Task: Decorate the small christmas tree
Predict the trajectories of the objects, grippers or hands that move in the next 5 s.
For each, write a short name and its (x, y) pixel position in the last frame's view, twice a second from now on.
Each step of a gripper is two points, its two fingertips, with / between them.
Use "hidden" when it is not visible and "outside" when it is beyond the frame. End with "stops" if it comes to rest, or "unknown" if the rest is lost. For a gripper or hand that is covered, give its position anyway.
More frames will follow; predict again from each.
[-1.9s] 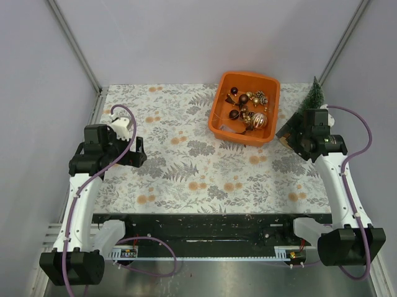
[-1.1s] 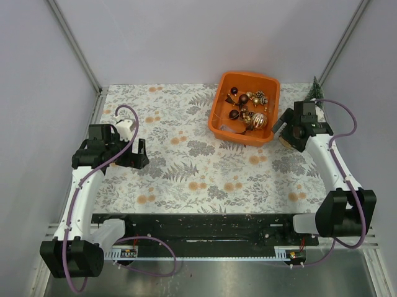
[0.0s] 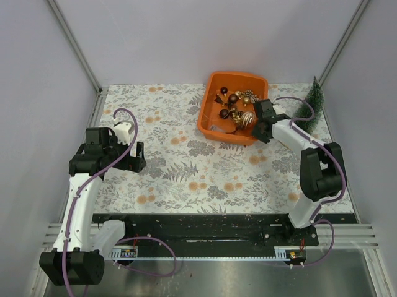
orange plastic bin of ornaments: (233, 108) (207, 121) (208, 128) stops
small green christmas tree: (303, 118) (303, 118) (303, 118) (303, 118) (303, 118) (303, 118) (303, 118) (302, 121) (280, 134) (268, 153) (270, 161)
wire string lights with clear battery box: (216, 126) (192, 142) (188, 146) stops
robot's left gripper: (125, 159)/(146, 163) (124, 159)/(145, 164) (114, 153)/(137, 159) (112, 158)/(135, 164) (112, 162)/(134, 170) (118, 159)/(138, 168) (123, 157)/(143, 166) stops
robot's right gripper: (255, 137)/(261, 140) (230, 150)/(238, 154) (214, 164)/(230, 171) (235, 145)/(253, 156) (270, 135)/(288, 149) (304, 116)/(317, 132) (309, 111)/(322, 123) (309, 120)/(310, 121) (287, 131)/(287, 131) (270, 157)/(270, 157) (265, 154)/(277, 163)

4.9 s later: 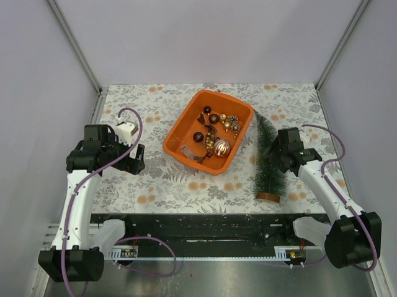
small green christmas tree: (270, 161) (270, 161) (270, 161) (270, 161) (270, 161) (270, 161) (270, 161) (270, 160) (267, 141) (262, 135) (252, 131)
robot's right gripper: (265, 156)/(276, 164) (268, 132)/(282, 141) (267, 137)/(283, 145) (265, 143)/(282, 151) (267, 147)/(284, 155) (269, 143)/(287, 152) (267, 131)/(284, 138) (271, 144)/(276, 146) (271, 125)/(271, 125) (265, 127)/(265, 127) (256, 121)/(256, 121)

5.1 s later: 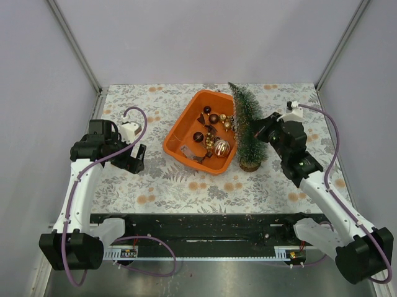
orange plastic bin of ornaments: (208, 131) (208, 131) (208, 131) (208, 131) (208, 131) (212, 136) (206, 135) (192, 130) (185, 127) stops
small green christmas tree: (249, 129) (252, 142) (257, 153) (255, 160) (254, 163) stops
wire string lights with clear battery box: (187, 148) (187, 148) (187, 148) (187, 148) (187, 148) (188, 150) (183, 151) (173, 149) (169, 148) stops
robot's left gripper: (125, 159)/(144, 167) (125, 158)/(144, 167) (145, 141)/(163, 150) (156, 139)/(171, 146) (162, 140)/(172, 144) (166, 142)/(169, 143) (158, 143)/(161, 143) (145, 144)/(148, 144) (130, 148)/(151, 152) (165, 134)/(182, 147) (172, 133)/(183, 143)
robot's right gripper: (253, 122)/(253, 122) (259, 138)/(259, 138) (263, 148)/(263, 148) (260, 160)/(267, 161) (263, 163)/(272, 163) (269, 167)/(277, 167) (278, 165)/(286, 168) (287, 170)/(296, 176) (291, 171)/(301, 181) (294, 167)/(303, 175) (294, 164)/(302, 170)

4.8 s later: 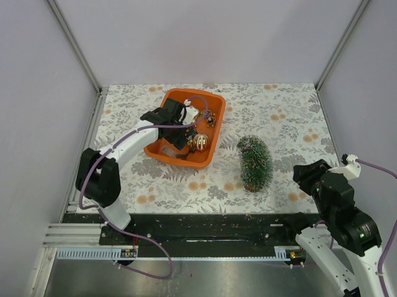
wire string lights with clear battery box: (169, 148) (169, 148) (169, 148) (171, 147) (171, 142) (180, 142) (188, 141) (183, 166) (180, 182) (182, 165) (197, 173)
robot's left gripper: (170, 135)/(183, 146) (177, 137)/(179, 139) (173, 135)/(173, 135) (170, 102)/(170, 102) (169, 97)/(169, 97) (160, 71)/(160, 71) (157, 82)/(157, 82) (165, 127)/(165, 127) (174, 127)/(174, 127) (182, 119)/(182, 119) (189, 117)/(189, 117)
robot's right gripper: (295, 166)/(303, 172) (293, 162)/(299, 166) (310, 151)/(315, 155) (309, 149)/(314, 153) (307, 146)/(313, 150) (305, 143)/(311, 146) (308, 130)/(315, 132) (285, 104)/(295, 103) (233, 100)/(240, 95) (207, 118)/(214, 107) (186, 125)/(193, 117)

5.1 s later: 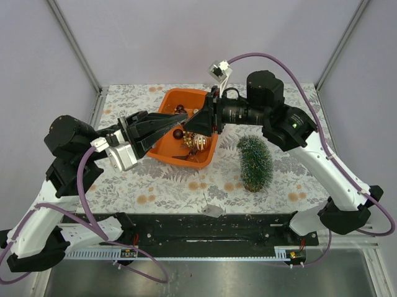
wire string lights with clear battery box: (202, 179) (197, 164) (190, 169) (193, 172) (195, 175) (202, 175) (205, 163) (209, 155) (215, 158) (215, 168) (218, 172)
robot's left gripper: (188, 116)/(188, 116) (183, 118)/(183, 118) (164, 123)/(164, 123) (155, 134)/(155, 134) (168, 146)/(168, 146) (187, 156)/(187, 156) (204, 135)/(204, 135) (214, 126)/(215, 126) (213, 116)/(216, 139) (193, 125)/(198, 149) (181, 127)/(189, 154)
robot's right gripper: (183, 127)/(187, 122) (190, 116)/(190, 116) (213, 101)/(213, 101) (236, 59)/(236, 59) (264, 41)/(264, 41) (280, 35)/(280, 35) (295, 33)/(295, 33) (304, 43)/(304, 43) (327, 61)/(327, 61) (371, 62)/(371, 62) (386, 76)/(386, 76)

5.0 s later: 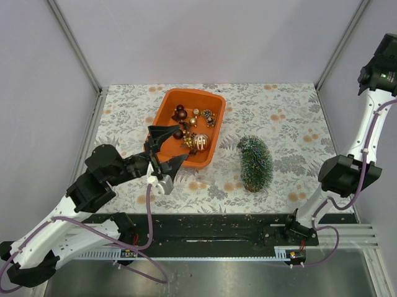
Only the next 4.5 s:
wire string lights with clear battery box: (218, 172) (234, 173) (244, 175) (248, 178) (251, 182) (252, 184) (253, 187) (251, 191) stops
robot's left gripper: (181, 127)/(189, 154) (200, 132)/(203, 166) (223, 138)/(223, 173) (262, 173)/(255, 206) (274, 193)/(263, 223) (260, 192)/(251, 219) (224, 176)/(226, 207) (252, 168)/(254, 199) (271, 176)/(268, 208) (277, 192)/(275, 202)
robot's right gripper: (389, 77)/(389, 77) (393, 116)/(393, 116) (358, 155)/(358, 155) (335, 183)/(335, 183) (288, 199)/(288, 199) (273, 212)/(273, 212) (261, 222)/(261, 222) (252, 238)/(252, 238) (245, 252)/(245, 252) (251, 228)/(251, 228)

